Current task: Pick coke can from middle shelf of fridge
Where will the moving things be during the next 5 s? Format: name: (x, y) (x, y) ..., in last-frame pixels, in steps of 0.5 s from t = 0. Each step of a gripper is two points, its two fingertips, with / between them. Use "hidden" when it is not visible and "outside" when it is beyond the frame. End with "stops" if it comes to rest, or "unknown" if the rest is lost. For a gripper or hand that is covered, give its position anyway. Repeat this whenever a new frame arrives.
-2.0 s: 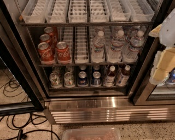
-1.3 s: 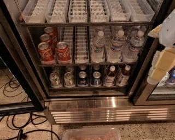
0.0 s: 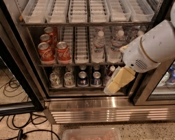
robot gripper: (106, 93)/(120, 49) (89, 99)/(107, 57) (72, 103)/(92, 64) (65, 94)/(88, 58) (63, 91)/(86, 57) (57, 89)/(83, 57) (48, 88)/(75, 58) (46, 77)/(73, 54) (49, 70)/(74, 52) (53, 65)/(75, 51) (57, 60)/(77, 50)

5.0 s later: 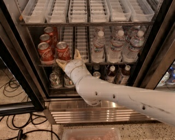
red coke can: (63, 52) (63, 52) (63, 52) (63, 52) (63, 52) (63, 52) (62, 52) (59, 48) (58, 49) (68, 60) (80, 64)
robot gripper: (57, 60)/(77, 50) (55, 56)/(75, 48) (54, 56)/(73, 47) (54, 56)/(72, 47) (54, 56)/(71, 48) (55, 56)/(70, 48) (54, 54)/(69, 47) (51, 51)/(66, 43) (50, 54)/(66, 44) (60, 64)/(75, 53) (72, 68)/(87, 56)

